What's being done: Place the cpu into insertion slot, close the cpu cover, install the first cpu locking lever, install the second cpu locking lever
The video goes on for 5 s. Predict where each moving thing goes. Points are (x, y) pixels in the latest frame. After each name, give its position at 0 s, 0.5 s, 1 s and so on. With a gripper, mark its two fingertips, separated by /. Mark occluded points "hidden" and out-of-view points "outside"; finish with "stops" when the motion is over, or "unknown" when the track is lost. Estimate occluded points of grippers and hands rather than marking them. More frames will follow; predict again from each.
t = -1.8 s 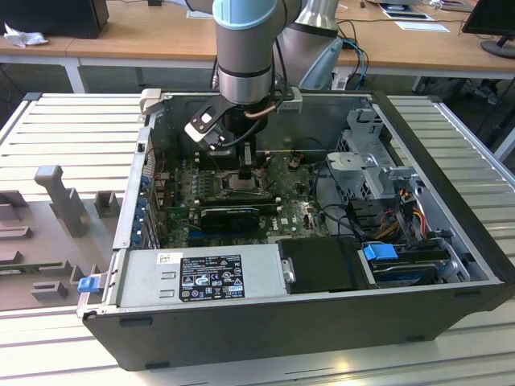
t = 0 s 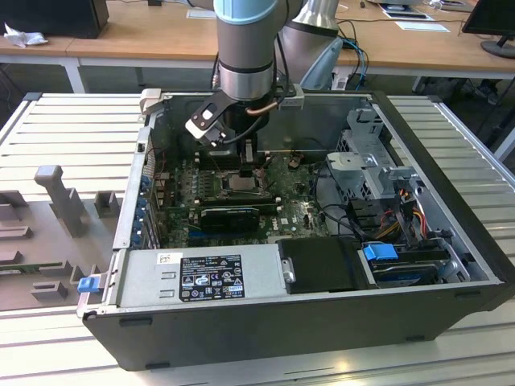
gripper: (247, 177)/(247, 177) (247, 176)/(247, 176) (248, 174)/(248, 174) (250, 174)/(250, 173) (251, 173)/(251, 173) (252, 172)/(252, 172) (256, 171)/(256, 171) (261, 169)/(261, 168) (262, 165)/(262, 165) (269, 157)/(269, 157) (286, 156)/(286, 156)

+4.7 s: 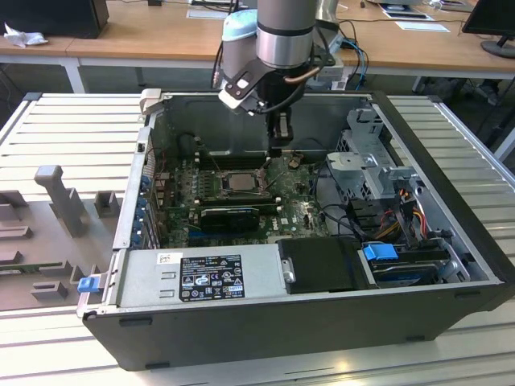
gripper: (276, 157)/(276, 156) (289, 156)/(289, 156) (295, 160)/(295, 159) (294, 164)/(294, 164) (290, 165)/(290, 165) (289, 165)/(289, 165) (287, 165)/(287, 165) (286, 165)/(286, 165) (285, 165)/(285, 165) stops

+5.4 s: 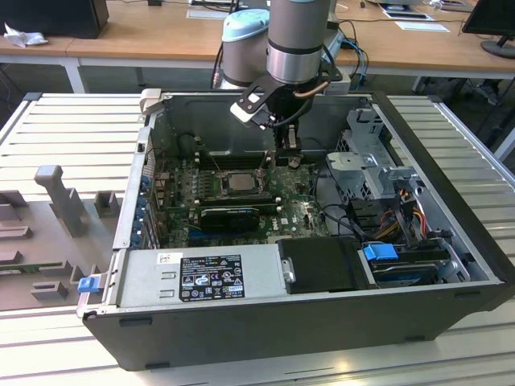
metal cpu cover: (262, 168) (262, 168) (262, 167) (262, 167) (261, 167) (261, 167) (261, 167) (260, 167) (260, 167) (246, 177) (243, 181)
gripper: (281, 165)/(281, 165) (281, 165)/(281, 165) (279, 165)/(279, 165) (279, 166)/(279, 165) (278, 166)/(278, 165) (277, 166)/(277, 165) (277, 166)/(277, 165) (276, 166)/(276, 165) (275, 166)/(275, 165) (269, 166)/(269, 166) (266, 166)/(266, 166)

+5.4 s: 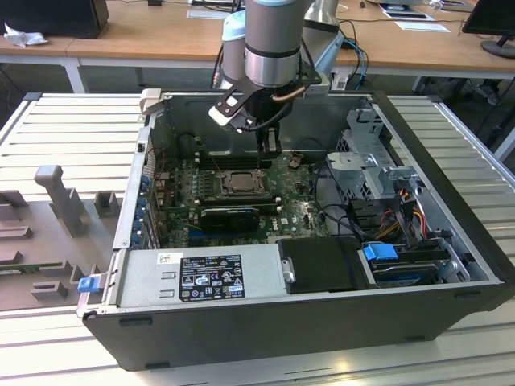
wire cpu locking lever: (258, 177) (255, 180) (252, 182) (248, 185) (245, 188) stops
gripper: (264, 169)/(264, 168) (260, 173)/(260, 173) (251, 175)/(251, 175) (246, 175)/(246, 175) (242, 175)/(242, 175) (239, 175)/(239, 175) (239, 174)/(239, 174) (239, 170)/(239, 170) (239, 162)/(239, 162) (240, 156)/(240, 155) (239, 156)/(239, 155)

